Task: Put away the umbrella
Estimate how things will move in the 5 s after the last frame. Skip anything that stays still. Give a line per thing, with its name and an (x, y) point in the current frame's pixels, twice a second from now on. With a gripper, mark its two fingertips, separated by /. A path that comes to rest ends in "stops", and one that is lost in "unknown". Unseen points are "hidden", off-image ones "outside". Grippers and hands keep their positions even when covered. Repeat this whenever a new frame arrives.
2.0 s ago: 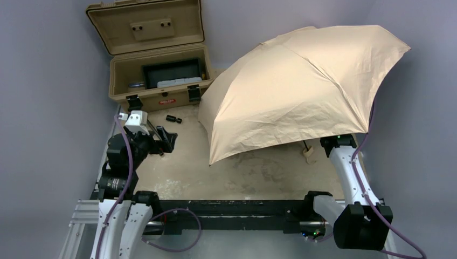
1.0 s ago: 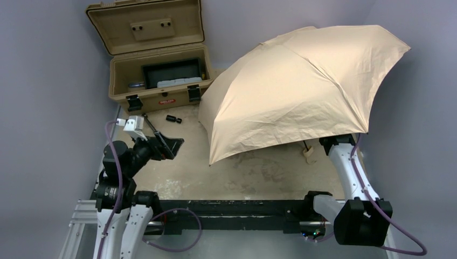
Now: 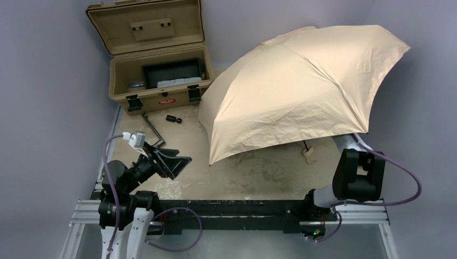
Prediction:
beige umbrella: (298, 92) (298, 92) (299, 92) (313, 55) (304, 43) (296, 32) (294, 32) (293, 34) (291, 44) (293, 47) (289, 46)
robot's left gripper: (179, 150)/(190, 157) (181, 154)/(191, 161) (183, 156)/(192, 163) (182, 155)/(188, 169) (181, 133)/(184, 148) (235, 103)/(245, 111) (252, 67)/(268, 68) (255, 39)/(267, 37) (266, 36)/(273, 34) (274, 40)/(278, 39) (273, 49)/(274, 48)
robot's right gripper: (281, 112)/(291, 105) (281, 113)/(285, 109) (279, 115)/(280, 115) (286, 91)/(287, 90) (279, 83)/(280, 83) (271, 83)/(271, 83) (267, 88)/(267, 88) (262, 97)/(263, 97) (261, 99)/(261, 99) (260, 100)/(261, 99) (259, 101)/(263, 96)

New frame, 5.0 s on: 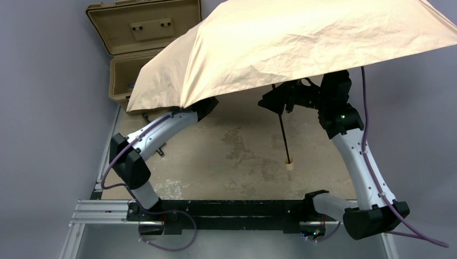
beige umbrella: (288, 46) (283, 60) (282, 64) (282, 89) (275, 94) (274, 84) (272, 73) stops
robot's left gripper: (273, 49)/(274, 49) (266, 54)/(266, 54) (270, 55)/(271, 55) (267, 52)/(271, 53) (263, 30)/(266, 31) (267, 20)/(270, 20) (268, 14)/(272, 13) (273, 17)/(277, 15) stops
robot's right gripper: (259, 101)/(263, 95) (255, 92)/(257, 84) (255, 86)/(256, 80) (259, 84)/(259, 83) (262, 87)/(262, 86) (260, 85)/(260, 85) stops

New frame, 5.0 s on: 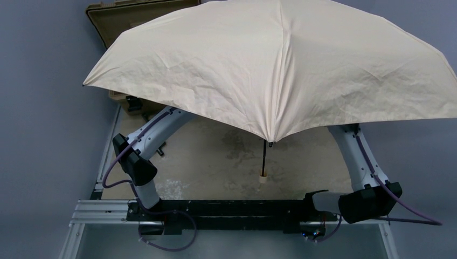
beige umbrella: (271, 71) (272, 72) (273, 73) (276, 73) (279, 74) (282, 74) (282, 75) (281, 78) (282, 74) (275, 84) (277, 90)
robot's left gripper: (274, 20)/(277, 18) (275, 19)/(276, 18) (275, 20)/(276, 19) (267, 31)/(275, 26) (262, 31)/(269, 27) (270, 48)/(275, 48) (277, 50)/(280, 51) (280, 57)/(282, 58) (279, 60)/(279, 60) (275, 49)/(275, 49) (280, 54)/(280, 54)
robot's right gripper: (258, 86)/(258, 86) (259, 86)/(259, 86) (259, 86)/(259, 86) (261, 84)/(261, 83) (262, 80)/(263, 80) (262, 81)/(263, 80) (262, 81)/(262, 81) (262, 82)/(262, 81) (262, 83)/(262, 81) (262, 103)/(257, 95) (260, 104)/(257, 101)

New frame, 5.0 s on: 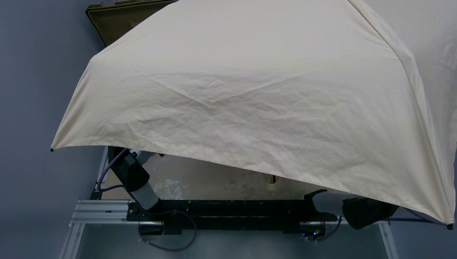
beige umbrella: (277, 90) (278, 100) (275, 93) (275, 85) (272, 84) (271, 82) (272, 78) (279, 76) (285, 73) (282, 53) (282, 58)
robot's left gripper: (280, 54)/(280, 54) (282, 54)/(279, 57) (271, 51)/(271, 57) (281, 61)/(285, 65) (282, 60)/(285, 63) (279, 55)/(280, 55) (274, 47)/(275, 47) (275, 43)/(275, 43) (258, 47)/(262, 50) (270, 36)/(277, 39) (276, 35)/(279, 36)
robot's right gripper: (260, 104)/(257, 101) (257, 102)/(256, 100) (255, 89)/(254, 87) (254, 84)/(255, 83) (254, 86)/(255, 84) (255, 89)/(255, 88) (256, 104)/(252, 96) (257, 102)/(256, 101) (260, 78)/(260, 76) stops

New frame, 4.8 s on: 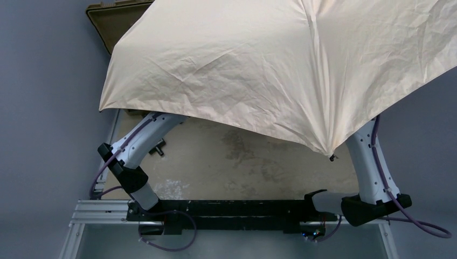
beige umbrella: (282, 57) (281, 60) (280, 64) (280, 67) (281, 62) (285, 65) (287, 62) (290, 61) stops
robot's left gripper: (273, 33)/(279, 35) (275, 45)/(276, 46) (276, 57)/(276, 57) (272, 56)/(276, 59) (252, 27)/(259, 28) (255, 15)/(263, 12) (259, 4)/(265, 3) (263, 2)/outside (267, 0)/outside (267, 2)/(270, 0) (264, 6)/(270, 1)
robot's right gripper: (259, 80)/(260, 79) (257, 89)/(260, 84) (255, 103)/(254, 97) (255, 100)/(255, 99) (254, 99)/(254, 98) (255, 93)/(256, 92) (256, 93)/(256, 92) (256, 91)/(257, 90) stops

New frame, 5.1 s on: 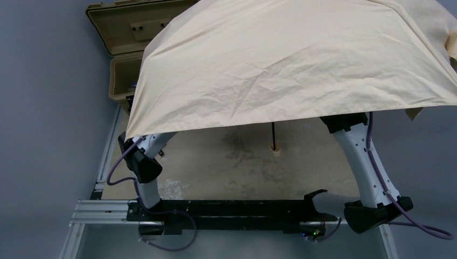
beige umbrella: (293, 59) (296, 54) (298, 57) (296, 66) (292, 70) (291, 69) (289, 67) (280, 67) (272, 68) (263, 59) (250, 47)
robot's left gripper: (263, 6)/(270, 1) (264, 6)/(269, 3) (269, 8)/(272, 7) (256, 37)/(267, 36) (255, 14)/(265, 15) (265, 11)/(271, 11) (267, 17)/(269, 17) (253, 38)/(255, 38) (260, 54)/(262, 54) (246, 25)/(248, 24) outside
robot's right gripper: (259, 89)/(260, 88) (259, 89)/(260, 88) (260, 86)/(262, 85) (261, 87)/(262, 86) (260, 89)/(261, 87) (260, 89)/(261, 88) (260, 91)/(261, 89) (255, 95)/(256, 94) (258, 91)/(261, 84) (259, 124)/(263, 109) (260, 125)/(261, 123)

